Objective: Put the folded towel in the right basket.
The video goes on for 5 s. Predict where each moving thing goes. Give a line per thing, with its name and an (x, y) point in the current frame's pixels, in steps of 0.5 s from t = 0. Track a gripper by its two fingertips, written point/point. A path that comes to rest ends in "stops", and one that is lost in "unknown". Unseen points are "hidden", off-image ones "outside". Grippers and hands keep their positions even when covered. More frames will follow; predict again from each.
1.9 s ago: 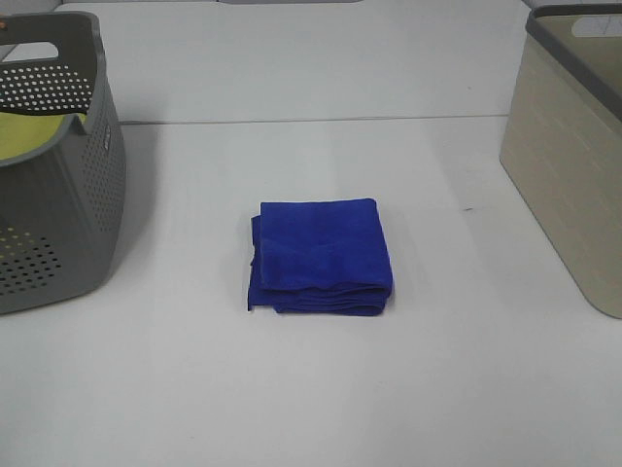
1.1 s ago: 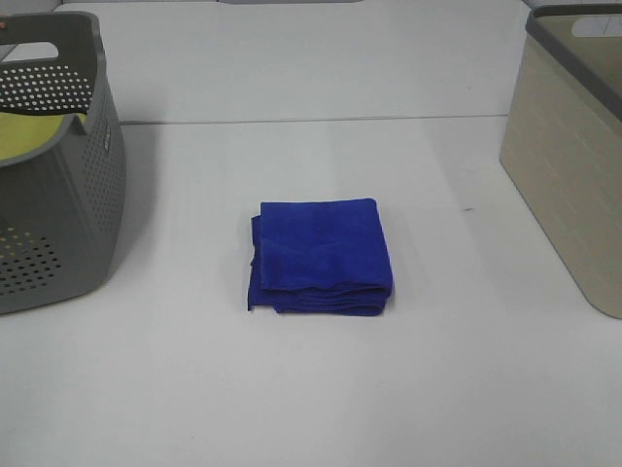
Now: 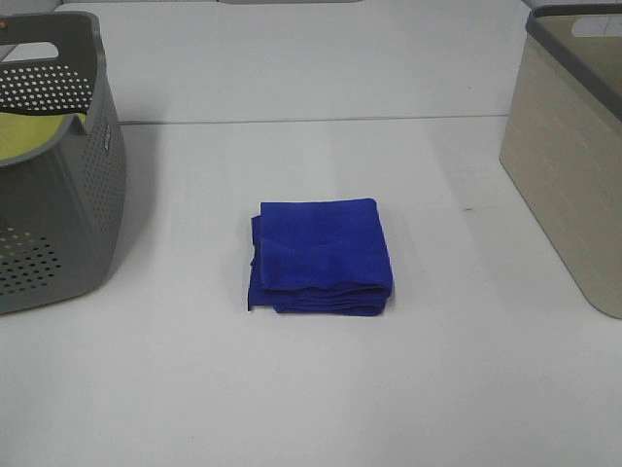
black robot gripper: outside outside outside outside outside outside outside (403, 112)/(453, 142) (369, 201)/(423, 213) (350, 266)/(405, 277) (343, 266)/(396, 279)

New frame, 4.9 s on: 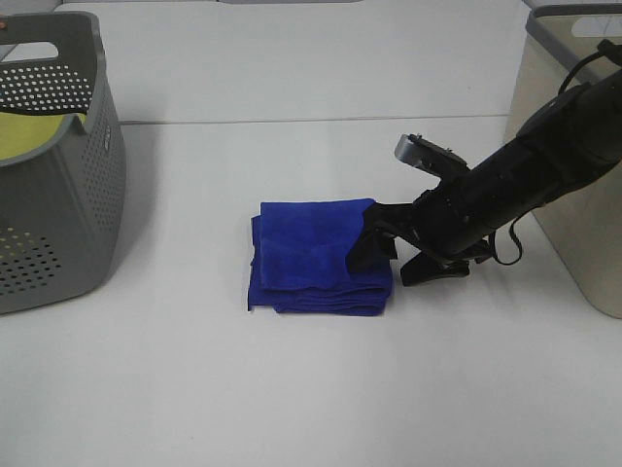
folded blue towel: (321, 257) (301, 257) (288, 255) (281, 248) (386, 111) (457, 21) hidden hidden hidden hidden hidden
black robot gripper: (350, 265)/(403, 278) (303, 270)/(354, 282) (294, 254)/(325, 286) (292, 219)/(313, 255) outside outside outside outside outside outside outside

